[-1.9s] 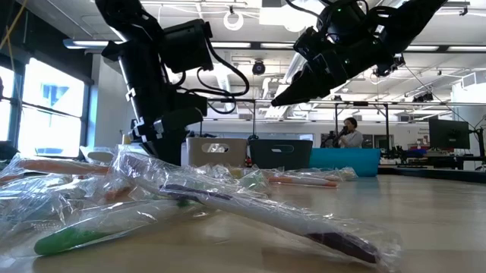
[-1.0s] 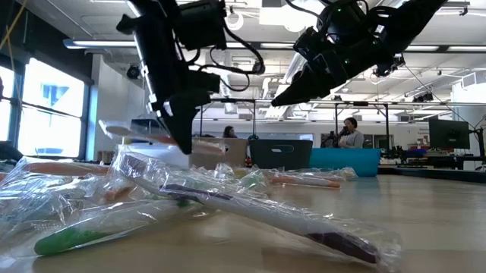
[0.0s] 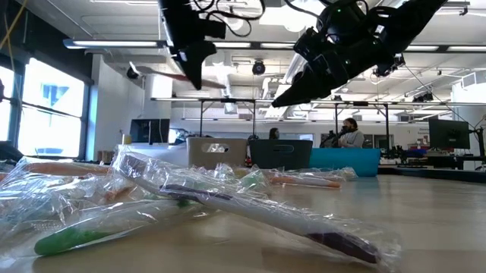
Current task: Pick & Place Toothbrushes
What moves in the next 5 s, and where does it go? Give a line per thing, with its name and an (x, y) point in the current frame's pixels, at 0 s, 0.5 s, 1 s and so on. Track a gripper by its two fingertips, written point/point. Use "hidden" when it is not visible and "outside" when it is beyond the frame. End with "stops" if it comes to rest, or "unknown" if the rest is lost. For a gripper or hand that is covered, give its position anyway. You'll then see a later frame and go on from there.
wrapped red and white toothbrush: (179, 77) (182, 93) (185, 108) (188, 124) (233, 68) (246, 37) stops
robot's left gripper: (197, 87)/(198, 88) (200, 105)/(201, 105) (205, 125)/(206, 125) (209, 127)/(210, 127) (258, 59)/(259, 58) (266, 20)/(266, 18) (266, 18)/(266, 17) (266, 22)/(266, 21) (266, 23)/(266, 21) (266, 26)/(266, 24) (266, 27)/(266, 24)
robot's right gripper: (277, 102)/(273, 105) (278, 103)/(274, 107) (279, 104)/(275, 108) (278, 103)/(274, 107) (274, 95)/(270, 100) (260, 50)/(258, 61) (253, 31)/(253, 41) (240, 33)/(242, 43) (241, 31)/(242, 39) (241, 32)/(241, 35) (241, 36)/(241, 37)

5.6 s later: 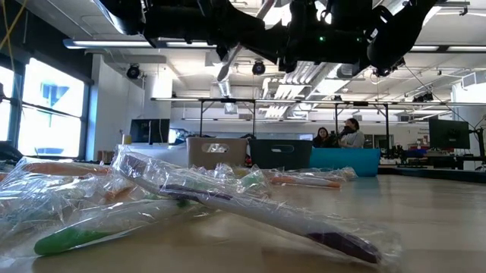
wrapped red and white toothbrush: (245, 36) (246, 38) (247, 45) (248, 58) (267, 75) (280, 88) (289, 93) (283, 106) (276, 121) (276, 122) hidden
robot's left gripper: (265, 33)/(265, 28) (264, 39)/(265, 27) (257, 35)/(257, 24) (212, 47)/(212, 38) (175, 65)/(174, 58) (172, 61)/(170, 54) (171, 62)/(171, 55) (171, 63)/(171, 56) stops
robot's right gripper: (241, 38)/(241, 39) (241, 37)/(241, 38) (241, 51)/(241, 51) (243, 63)/(244, 63) (264, 79)/(265, 80) (277, 95)/(278, 96) (281, 104)/(282, 104) (276, 122)/(277, 123) (268, 135)/(269, 135) (268, 135)/(270, 136) (269, 134)/(276, 139)

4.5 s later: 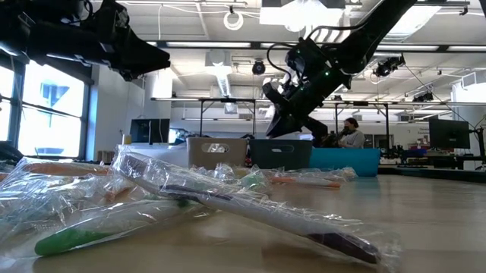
robot's right gripper: (268, 135)/(270, 136) (269, 134)/(276, 139) (259, 125)/(264, 128) (260, 104)/(262, 105) (253, 84)/(254, 85) (258, 87)/(258, 89) (270, 98)/(271, 100) (267, 91)/(267, 92) (267, 93)/(267, 94) (266, 94)/(267, 96) (273, 90)/(274, 98)

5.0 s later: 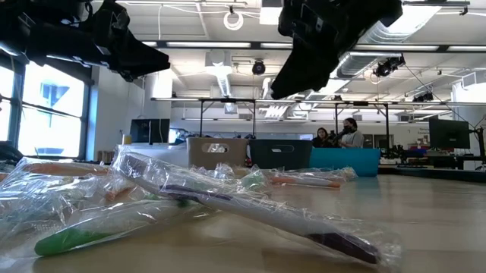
wrapped red and white toothbrush: (284, 180) (284, 180) (284, 180) (284, 180) (283, 180) (282, 180) (282, 175) (281, 171) (276, 126) (281, 76) (283, 76)
robot's right gripper: (273, 90)/(274, 98) (289, 115)/(291, 121) (294, 134)/(297, 139) (290, 159)/(293, 162) (291, 182)/(294, 184) (290, 182)/(294, 184) (292, 184)/(294, 184) (293, 182)/(293, 182) (284, 129)/(285, 129) (290, 69)/(290, 70) (287, 78)/(287, 78)

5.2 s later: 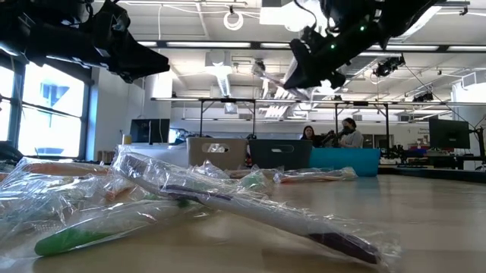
wrapped red and white toothbrush: (283, 84) (272, 108) (275, 126) (276, 138) (276, 143) hidden hidden hidden hidden hidden hidden
robot's right gripper: (285, 88)/(285, 88) (274, 111)/(275, 111) (276, 130)/(277, 130) (280, 140)/(281, 140) (282, 144)/(282, 144) (278, 142)/(286, 145) (273, 118)/(278, 121) (260, 96)/(262, 100) (279, 125)/(280, 127) (308, 150)/(309, 150) (305, 157)/(306, 157)

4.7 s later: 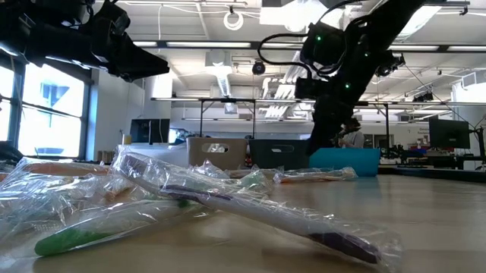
wrapped grey and white toothbrush: (268, 173) (268, 173) (268, 173) (268, 173) (268, 173) (268, 173) (268, 173) (268, 173) (267, 172) (260, 133) (254, 85)
robot's right gripper: (308, 154)/(308, 153) (307, 167)/(307, 166) (303, 169)/(304, 168) (296, 164)/(297, 163) (296, 164)/(298, 162) (300, 175)/(301, 172) (300, 176)/(302, 174) (301, 175)/(301, 175) (299, 174)/(299, 174) (289, 136)/(289, 136) (288, 92)/(288, 92)

